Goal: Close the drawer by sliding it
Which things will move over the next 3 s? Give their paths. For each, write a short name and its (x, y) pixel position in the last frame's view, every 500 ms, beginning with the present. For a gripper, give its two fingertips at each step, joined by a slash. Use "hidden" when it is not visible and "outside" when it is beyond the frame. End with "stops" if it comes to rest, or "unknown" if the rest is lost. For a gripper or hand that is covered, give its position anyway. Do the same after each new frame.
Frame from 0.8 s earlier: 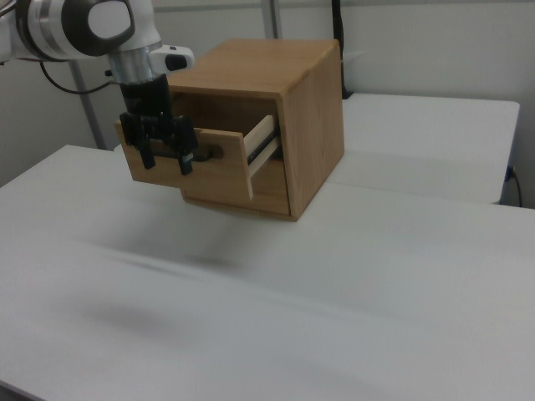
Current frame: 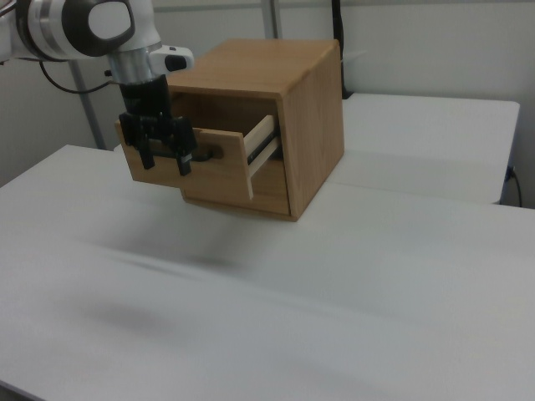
wooden drawer with black handle: (202, 150) (205, 148) (207, 145) (212, 140) (227, 125) (234, 119) (234, 119)
gripper: (186, 174)/(153, 168) (170, 180)/(160, 178) (161, 182)/(160, 182) (180, 179)/(180, 179) (204, 155)/(204, 155) (216, 149)/(215, 149) (181, 168)/(174, 167)

